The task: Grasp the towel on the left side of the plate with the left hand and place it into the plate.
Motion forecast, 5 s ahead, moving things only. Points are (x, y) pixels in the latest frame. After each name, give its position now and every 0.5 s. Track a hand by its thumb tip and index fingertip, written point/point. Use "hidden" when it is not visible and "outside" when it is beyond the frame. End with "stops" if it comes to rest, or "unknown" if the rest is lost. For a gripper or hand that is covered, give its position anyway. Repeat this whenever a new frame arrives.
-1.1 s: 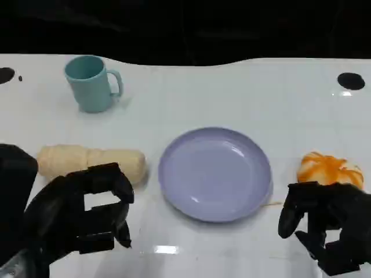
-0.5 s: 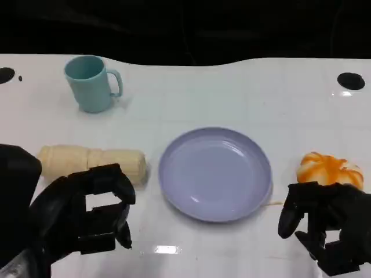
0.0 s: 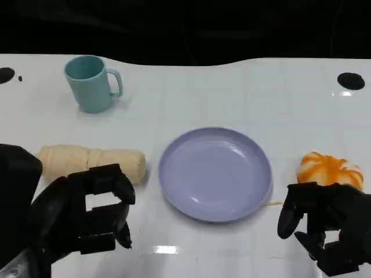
rolled beige towel: (92, 165) (92, 165) (92, 165) (92, 165) (92, 165) (91, 165) (90, 164) (103, 142) (152, 116) (199, 146) (209, 170)
left black robot hand: (130, 247)/(133, 203) (132, 208)/(143, 174) (96, 165)/(131, 133) (92, 167)/(121, 129) (94, 174)/(116, 142) (95, 177)/(114, 149) (96, 177)/(114, 151) (109, 159)/(126, 127) (162, 138)/(178, 99) (207, 163)/(227, 130) (211, 174)/(236, 138)

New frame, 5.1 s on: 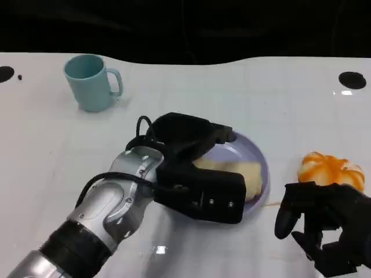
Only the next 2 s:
left black robot hand: (210, 175)/(235, 138) (193, 159)/(232, 114) (180, 168)/(200, 133) (161, 207)/(170, 164) (141, 246)/(140, 196)

